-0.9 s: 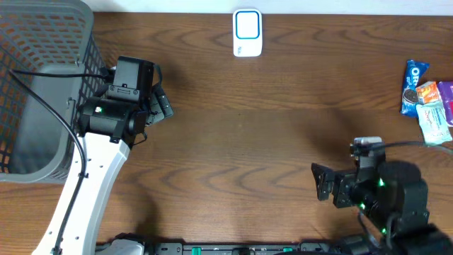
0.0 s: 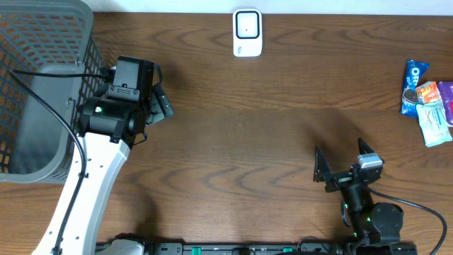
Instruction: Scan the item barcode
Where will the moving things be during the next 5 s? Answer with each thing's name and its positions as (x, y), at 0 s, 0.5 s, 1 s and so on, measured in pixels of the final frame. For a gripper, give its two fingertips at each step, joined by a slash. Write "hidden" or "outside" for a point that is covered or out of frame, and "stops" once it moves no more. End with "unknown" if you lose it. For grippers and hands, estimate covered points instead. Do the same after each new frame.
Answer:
left gripper: (108, 76)/(159, 84) (108, 76)/(159, 84) (108, 76)/(159, 84) (108, 76)/(159, 84) (108, 76)/(159, 84) (108, 80)/(159, 87) (110, 97)/(160, 106) (130, 140)/(178, 144) (139, 144)/(179, 150) (129, 144)/(168, 148) (114, 144)/(155, 144)

